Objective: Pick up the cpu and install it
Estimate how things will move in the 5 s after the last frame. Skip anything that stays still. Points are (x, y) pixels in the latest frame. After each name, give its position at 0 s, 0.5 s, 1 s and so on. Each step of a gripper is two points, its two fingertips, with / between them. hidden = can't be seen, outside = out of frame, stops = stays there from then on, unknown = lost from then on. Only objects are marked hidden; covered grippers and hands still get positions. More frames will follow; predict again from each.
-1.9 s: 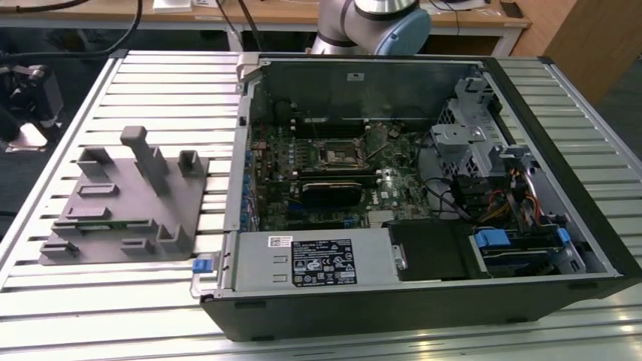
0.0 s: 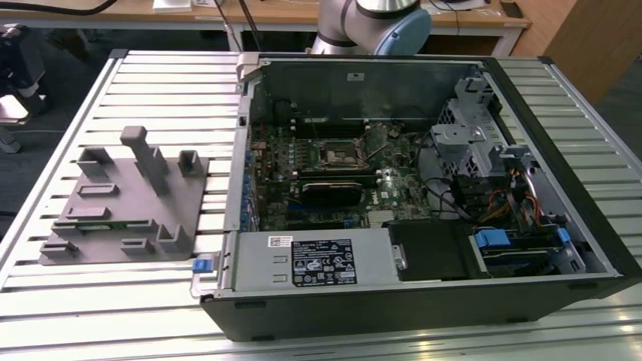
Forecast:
square silver CPU: (9, 109) (16, 108) (29, 107) (45, 105) (67, 105) (83, 104) (91, 104) (101, 104) (115, 104) (125, 104) (130, 104)
gripper: (44, 123)/(6, 122) (54, 123)/(17, 122) (62, 120)/(24, 119) (81, 119)/(44, 118) (101, 118)/(64, 117) (116, 117)/(79, 117) (122, 117)/(86, 116) (129, 117)/(93, 116) (143, 117)/(107, 116) (153, 117)/(117, 116) (159, 117)/(123, 116)

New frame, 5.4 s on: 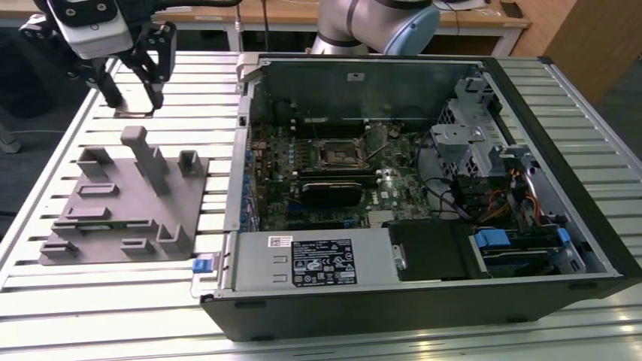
square silver CPU: (134, 104) (144, 104) (153, 104) (162, 103) (171, 103) (177, 103) (184, 103) (191, 103) (198, 103) (206, 103) (214, 103)
gripper: (162, 117)/(126, 116) (167, 116)/(131, 116) (175, 116)/(140, 115) (186, 116)/(150, 115) (197, 116)/(162, 115) (205, 116)/(170, 115) (211, 116)/(176, 115) (216, 116)/(181, 115) (220, 116)/(186, 115) (227, 115)/(192, 115) (233, 115)/(199, 114)

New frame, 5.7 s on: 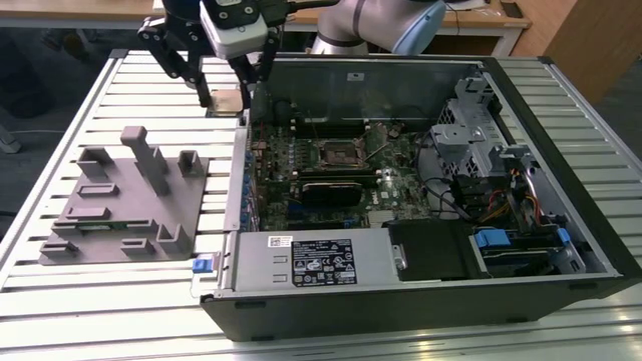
square silver CPU: (225, 103) (230, 103) (236, 103) (242, 103) (248, 103) (252, 103) (256, 103) (260, 103) (264, 103) (267, 103) (271, 102)
gripper: (246, 115)/(212, 114) (256, 115)/(222, 114) (262, 115)/(228, 114) (266, 115)/(232, 114) (269, 115)/(235, 114) (273, 115)/(239, 114) (276, 115)/(242, 114) (279, 115)/(246, 114) (283, 114)/(249, 114) (287, 114)/(253, 113) (290, 114)/(257, 113)

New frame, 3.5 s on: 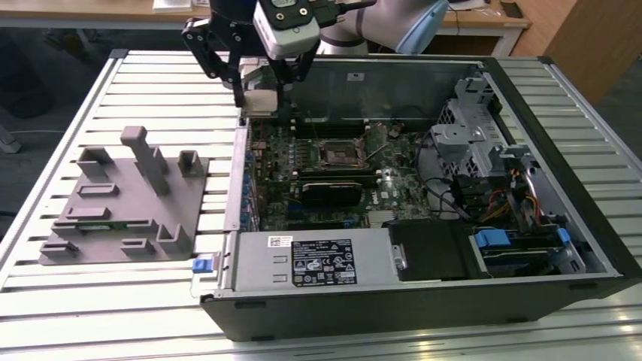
square silver CPU: (260, 103) (264, 103) (267, 103) (271, 102) (275, 102) (279, 101) (283, 101) (287, 100) (290, 97) (294, 94) (301, 92)
gripper: (279, 115)/(246, 114) (283, 114)/(249, 114) (287, 114)/(253, 113) (290, 114)/(257, 113) (294, 113)/(261, 112) (298, 113)/(265, 112) (301, 112)/(268, 111) (305, 111)/(272, 110) (307, 107)/(274, 106) (309, 104)/(277, 103) (317, 102)/(286, 101)

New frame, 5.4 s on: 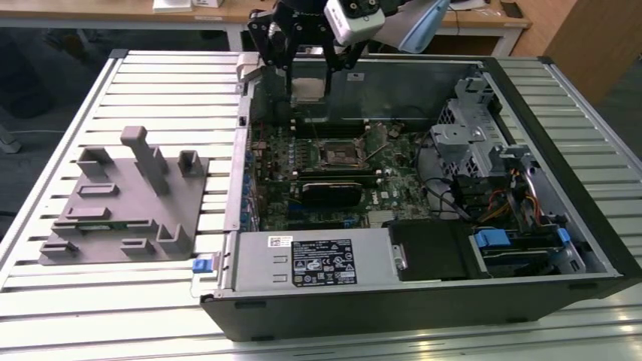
square silver CPU: (308, 91) (312, 90) (317, 89) (321, 88) (325, 86) (329, 85) (334, 84) (342, 84) (349, 84) stops
gripper: (323, 101)/(292, 100) (328, 99)/(297, 99) (332, 99)/(301, 98) (335, 97)/(305, 96) (338, 96)/(307, 95) (341, 95)/(311, 94) (347, 94)/(317, 93) (355, 94)/(325, 93) (362, 94)/(332, 93) stops

